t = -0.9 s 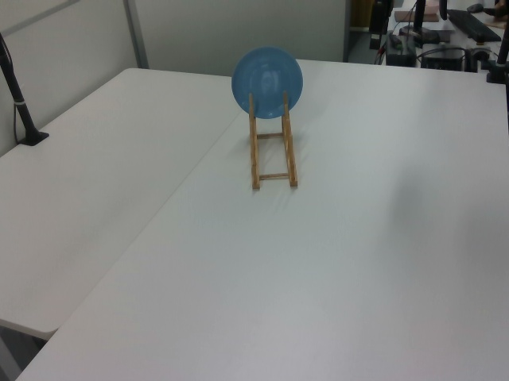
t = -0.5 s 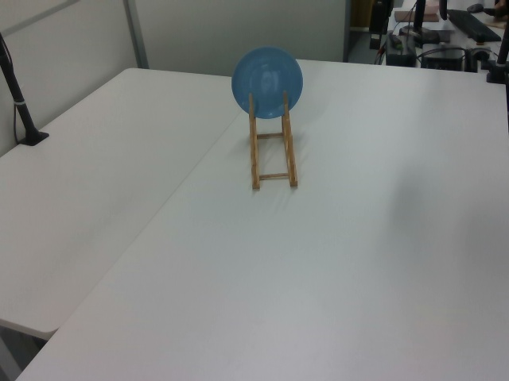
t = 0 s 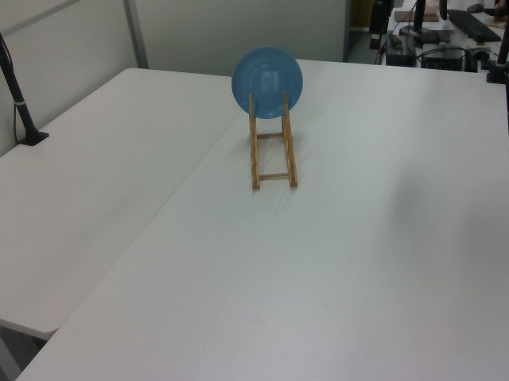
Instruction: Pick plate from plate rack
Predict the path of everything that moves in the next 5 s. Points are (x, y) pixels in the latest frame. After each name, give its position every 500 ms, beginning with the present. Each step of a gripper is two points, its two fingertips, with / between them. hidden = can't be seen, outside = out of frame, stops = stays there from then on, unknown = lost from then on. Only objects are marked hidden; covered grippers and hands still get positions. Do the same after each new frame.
gripper: (382, 34)/(375, 48) (383, 33)/(375, 47) (383, 32)/(376, 46) (379, 29)/(375, 44) (340, 11)/(327, 27) (321, 17)/(302, 27) (313, 38)/(293, 49) (309, 50)/(288, 61) (306, 58)/(288, 66) (298, 62)/(294, 64) (297, 62)/(295, 63)

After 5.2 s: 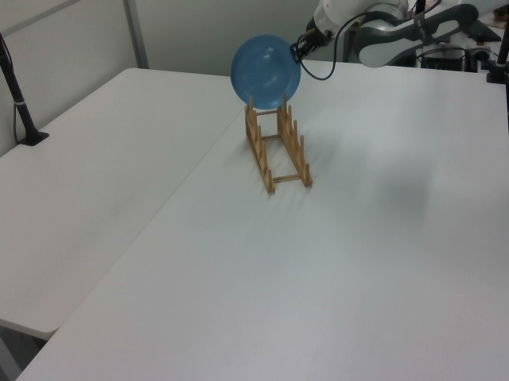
blue plate: (266, 71) (269, 36) (285, 34) (344, 75) (400, 114) (396, 150) (385, 170) stops
gripper: (297, 60)/(295, 60) (303, 27)/(301, 28) (318, 24)/(316, 24) (371, 53)/(369, 54) (414, 84)/(414, 85) (400, 124)/(400, 125) (389, 144)/(389, 145) (388, 142)/(387, 148) (391, 80)/(380, 89) (420, 29)/(404, 37) (400, 27)/(386, 36)

